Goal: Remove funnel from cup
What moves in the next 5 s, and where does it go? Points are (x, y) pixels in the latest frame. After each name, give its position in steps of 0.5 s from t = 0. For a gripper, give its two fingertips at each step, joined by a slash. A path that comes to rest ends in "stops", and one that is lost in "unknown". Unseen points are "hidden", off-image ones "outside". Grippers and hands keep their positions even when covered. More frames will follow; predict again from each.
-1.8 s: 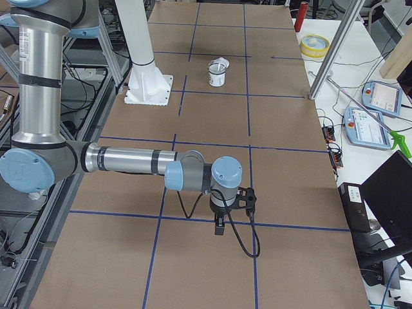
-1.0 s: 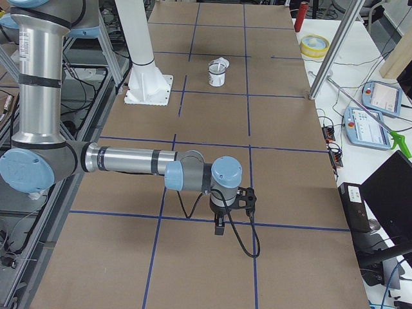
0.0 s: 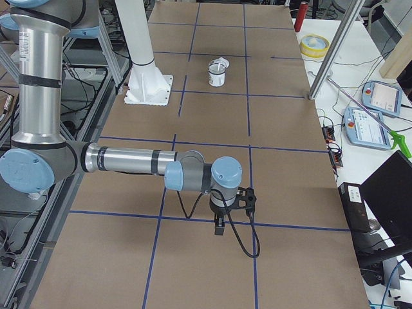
clear funnel: (217, 68) (217, 68) (217, 68) (217, 68) (217, 68) (217, 68) (215, 64) (217, 56) (234, 44) (248, 46) (261, 54)
robot's left gripper: (257, 2)/(258, 6) (242, 33)/(244, 36) (228, 52)/(232, 58) (222, 64)/(226, 72) (218, 69)/(221, 77) (217, 72)/(219, 78) (217, 74)/(217, 74) (215, 60)/(215, 61) (235, 41)/(235, 42) (258, 40)/(258, 39) (270, 52)/(271, 52)

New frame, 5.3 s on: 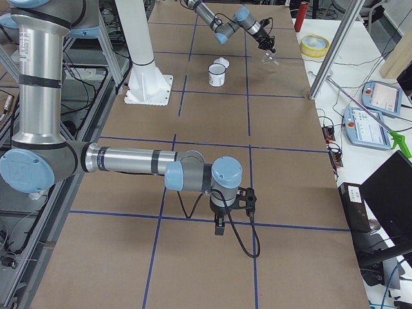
robot's left gripper: (272, 55)/(272, 55) (271, 57)/(271, 57) (268, 58)/(273, 56) (263, 53)/(271, 52) (252, 44)/(257, 47) (243, 39)/(245, 43) (236, 36)/(237, 42) (228, 41)/(229, 48) (221, 48)/(222, 55) (222, 54)/(223, 61) (220, 58)/(221, 65)

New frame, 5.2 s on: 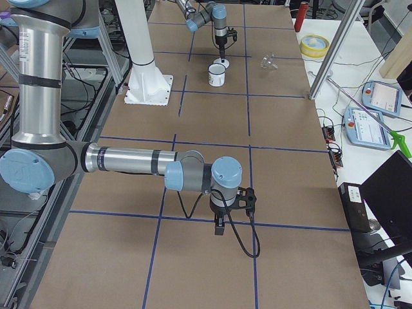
white lid with knob: (221, 63) (221, 63) (220, 60) (219, 55) (218, 59) (218, 65) stops
robot's left gripper: (220, 58)/(221, 65) (220, 61)/(221, 64) (220, 58)/(220, 61) (218, 50)/(219, 53) (218, 58)/(219, 61) (216, 62)/(218, 66) (216, 63)/(217, 66) (216, 64)/(217, 67) (217, 64)/(218, 67) (217, 64)/(218, 67) (218, 55)/(220, 63)

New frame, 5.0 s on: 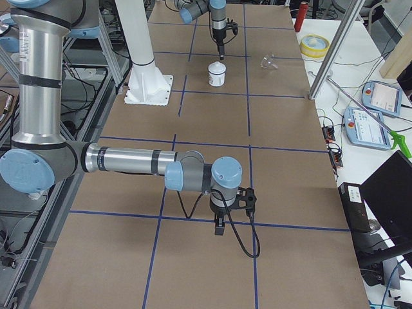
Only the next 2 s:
robot's left gripper: (218, 54)/(220, 62) (233, 29)/(233, 36) (241, 1)/(238, 7) outside outside/(225, 0)

